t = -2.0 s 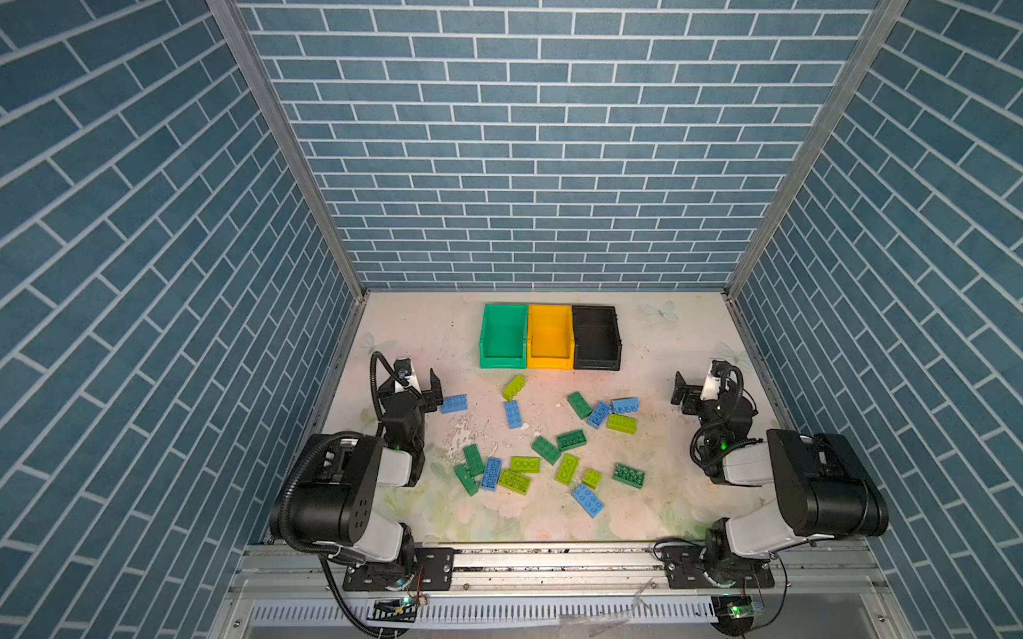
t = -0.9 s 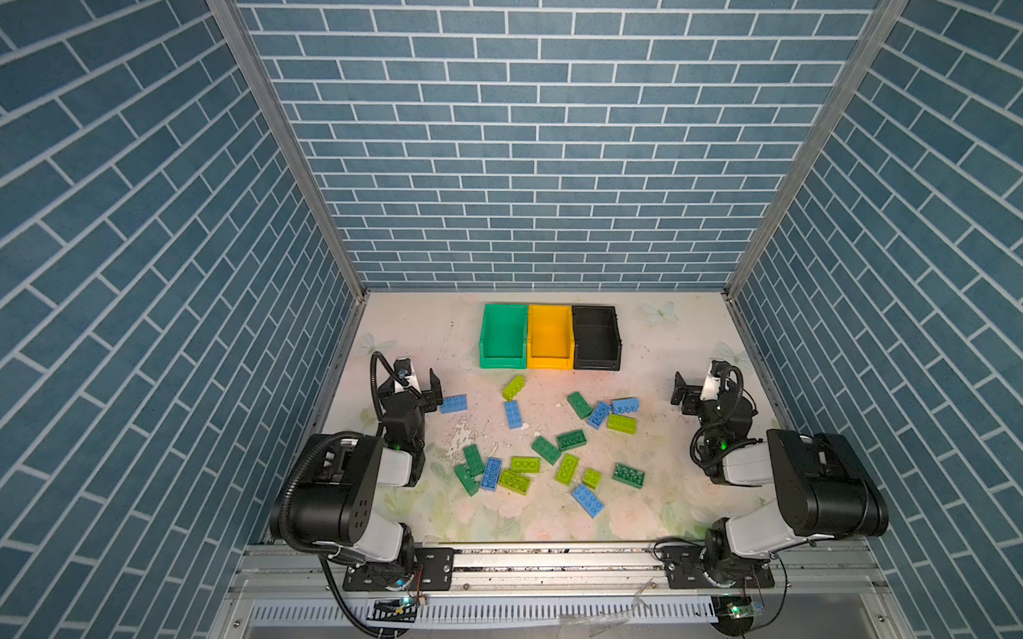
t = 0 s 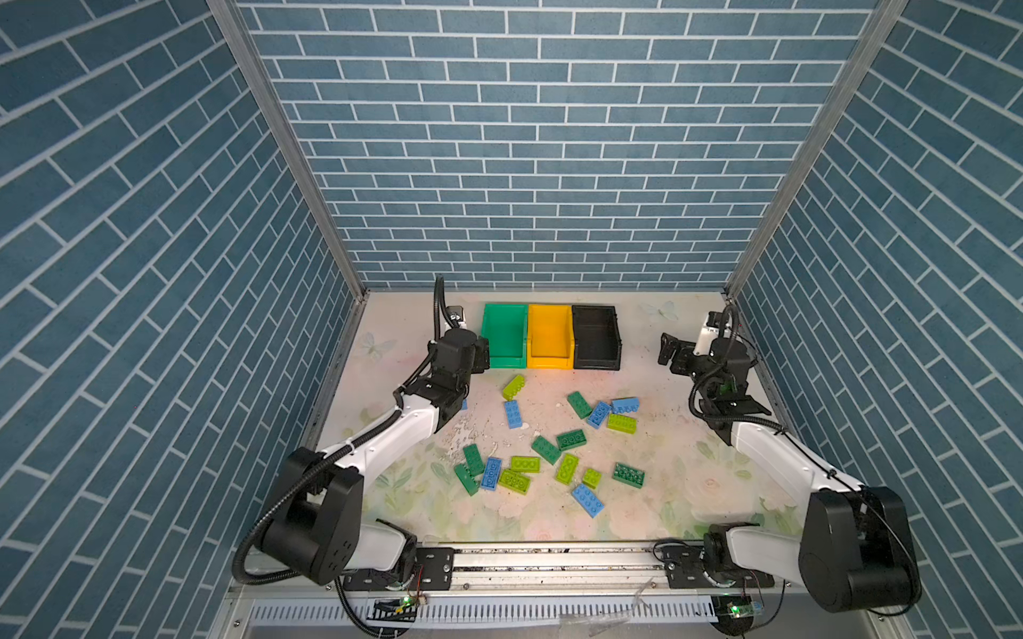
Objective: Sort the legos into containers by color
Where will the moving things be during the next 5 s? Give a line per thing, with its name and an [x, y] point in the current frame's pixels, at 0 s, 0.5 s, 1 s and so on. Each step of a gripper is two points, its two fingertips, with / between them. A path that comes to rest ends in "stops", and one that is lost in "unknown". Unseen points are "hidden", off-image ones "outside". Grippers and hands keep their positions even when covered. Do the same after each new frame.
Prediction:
blue lego brick: [452, 404] [452, 404] [452, 404] hidden hidden hidden hidden hidden hidden hidden [508, 353]
robot's left gripper: [447, 339]/[480, 339] [442, 378]/[475, 376] [435, 399]/[468, 395] [438, 406]/[470, 401] [441, 405]/[465, 402] [457, 382]/[481, 378] [485, 339]/[507, 335] [493, 330]/[514, 325] [491, 334]/[514, 329] [491, 334]/[517, 329] [482, 343]/[509, 341]
robot's right gripper: [663, 336]/[701, 343] [628, 352]/[661, 355] [622, 348]/[654, 351] [620, 349]/[652, 352] [620, 350]/[649, 352] [606, 357]/[632, 357] [601, 390]/[626, 390] [614, 398]/[644, 401] stops

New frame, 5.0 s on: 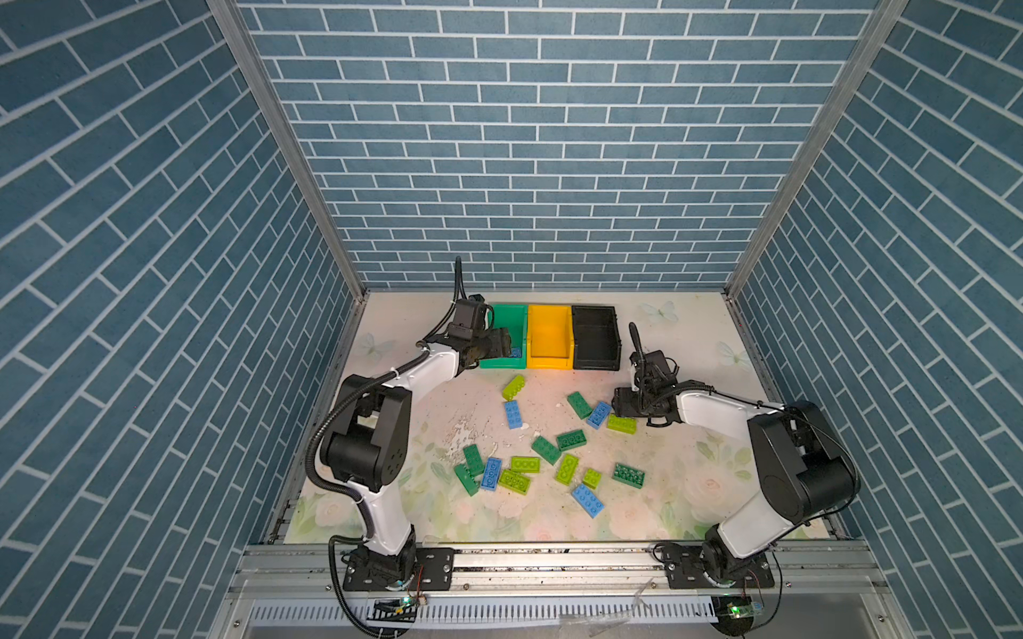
blue lego brick: hidden [612, 382] [562, 353] [521, 335] [519, 328] [519, 329] [515, 337] [503, 345] [502, 342] [502, 342] hidden
robot's left gripper: [482, 343]/[509, 340] [476, 362]/[504, 362] [454, 392]/[484, 388] [437, 436]/[467, 428] [442, 473]/[470, 464] [453, 483]/[476, 475] [455, 488]/[472, 482] [456, 486]/[469, 482] [460, 470]/[470, 468] [494, 405]/[503, 406] [549, 344]/[558, 347]
robot's right gripper: [614, 404]/[637, 404] [602, 381]/[624, 381] [545, 346]/[561, 341] [510, 331]/[526, 326] [507, 325]/[524, 320] [507, 328]/[524, 322] [504, 331]/[524, 323] [502, 333]/[523, 324] [510, 339]/[532, 330] [555, 358]/[578, 352] [588, 411]/[613, 403]

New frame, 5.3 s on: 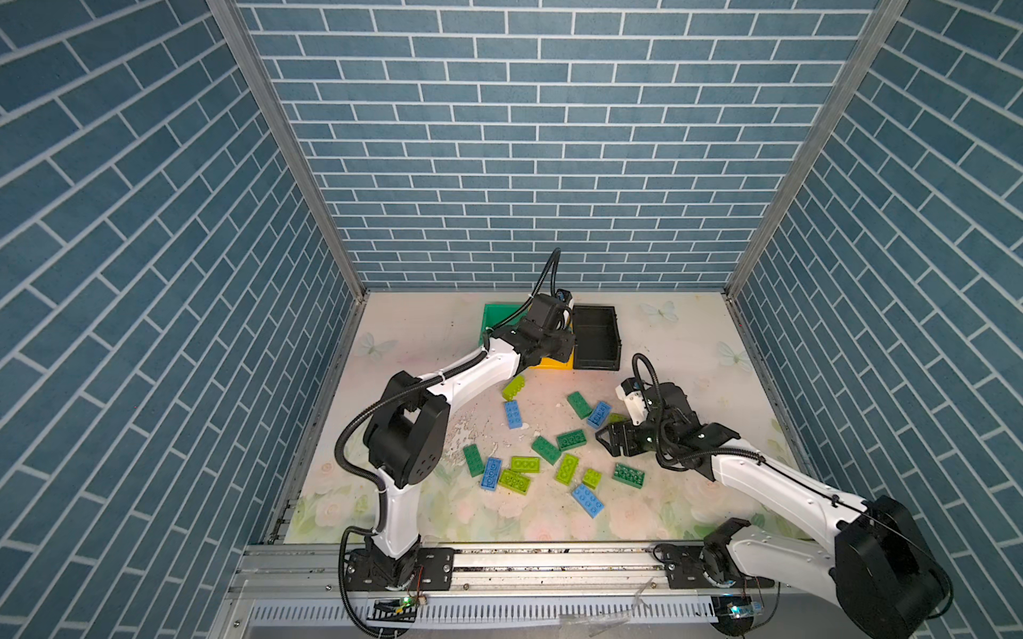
dark green lego brick: [628, 474] [628, 474] [628, 474] hidden hidden [618, 451] [594, 390] [567, 340] [558, 332] [554, 337] [550, 342]
robot's left gripper: [561, 336]/[569, 340] [551, 340]/[559, 342] [555, 337]/[562, 340] [550, 338]/[569, 343] [541, 340]/[561, 345] [528, 347]/[549, 352] [510, 362]/[532, 366] [496, 397]/[520, 399] [504, 415]/[528, 415] [506, 414]/[523, 414] [507, 414]/[519, 414]
robot's right gripper: [597, 437]/[623, 431] [600, 464]/[628, 460] [607, 478]/[634, 476] [613, 480]/[634, 479] [616, 477]/[629, 477] [607, 454]/[619, 453] [583, 385]/[594, 386] [558, 334]/[567, 335] [545, 324]/[554, 326] [543, 323]/[559, 326] [548, 326]/[569, 328]

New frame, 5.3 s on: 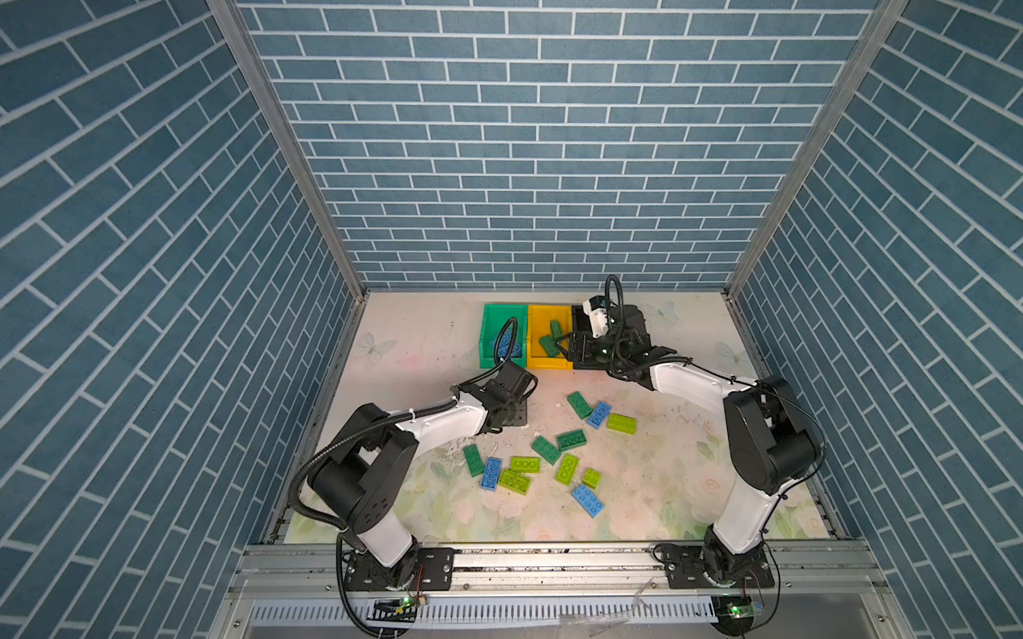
robot's left gripper: [505, 410]/[517, 410] [509, 366]/[521, 367] [501, 343]/[513, 344] [502, 332]/[514, 333] [502, 327]/[517, 328] [497, 331]/[518, 333] [497, 335]/[519, 337] [497, 354]/[518, 358] [506, 367]/[527, 372] [510, 373]/[532, 380] [505, 380]/[526, 388]
robot's right gripper: [555, 342]/[579, 341] [575, 377]/[600, 372] [596, 401]/[624, 399] [608, 412]/[638, 416] [613, 420]/[642, 427] [608, 425]/[636, 432] [606, 421]/[634, 426] [611, 419]/[635, 424] [612, 374]/[635, 379] [597, 338]/[618, 344] [591, 332]/[610, 339]

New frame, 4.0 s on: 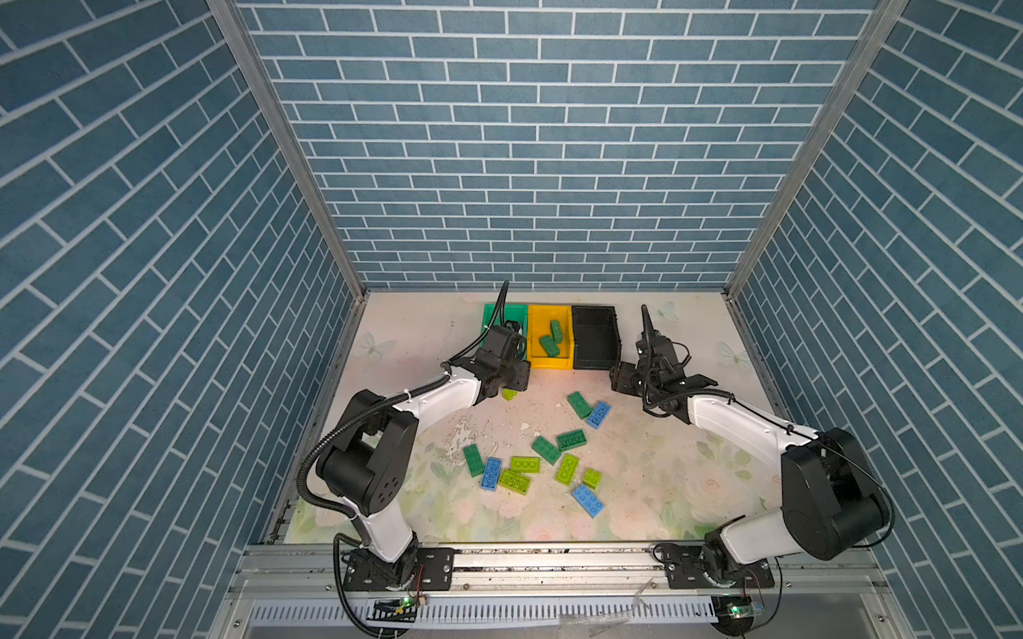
lime green lego brick: [513, 387] hidden hidden hidden hidden hidden hidden [571, 330] [589, 316] [596, 314] [594, 326]
robot's left gripper: [506, 367]/[527, 372] [510, 373]/[532, 380] [505, 380]/[526, 388] [506, 388]/[525, 395] [510, 384]/[523, 389] [514, 385]/[521, 388] [538, 358]/[546, 360] [569, 326]/[576, 327] [587, 312]/[594, 313] [593, 309]/[599, 309] [592, 318]/[601, 319]
robot's right gripper: [612, 374]/[635, 379] [597, 338]/[618, 344] [591, 332]/[610, 339] [590, 331]/[613, 339] [598, 333]/[622, 342] [604, 355]/[630, 359] [608, 383]/[631, 393] [607, 395]/[628, 407] [601, 411]/[622, 426] [600, 409]/[617, 424] [598, 406]/[614, 419]

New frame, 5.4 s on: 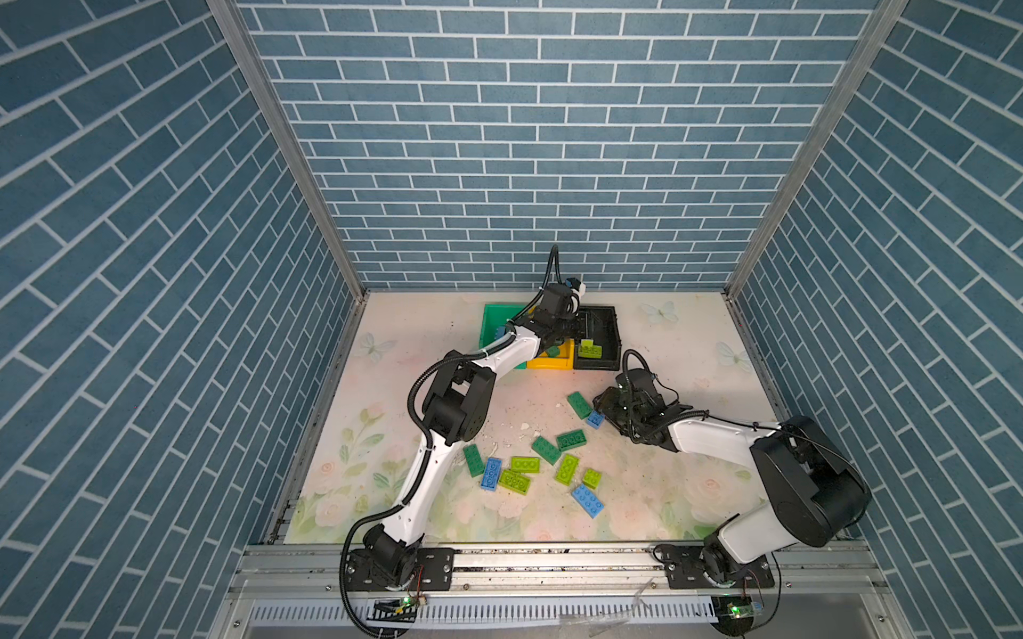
blue lego brick: [598, 414] [596, 414] [595, 414] [602, 409] [578, 371] [534, 338] [515, 332] [499, 345] [502, 343] [502, 343] hidden
robot's left gripper: [588, 321]/[601, 322] [574, 314]/[590, 316] [547, 337]/[564, 341] [521, 349]/[539, 352] [487, 374]/[508, 375] [468, 407]/[490, 407] [456, 439]/[479, 436] [460, 453]/[480, 449] [465, 458]/[481, 455] [468, 449]/[481, 448] [498, 378]/[510, 378]
robot's right gripper: [595, 401]/[610, 414] [589, 400]/[602, 410] [592, 402]/[604, 408] [600, 402]/[612, 407] [574, 356]/[584, 359] [528, 323]/[534, 324] [516, 312]/[522, 314] [510, 314]/[525, 317] [511, 320]/[537, 317] [539, 345]/[570, 336] [562, 372]/[590, 359]

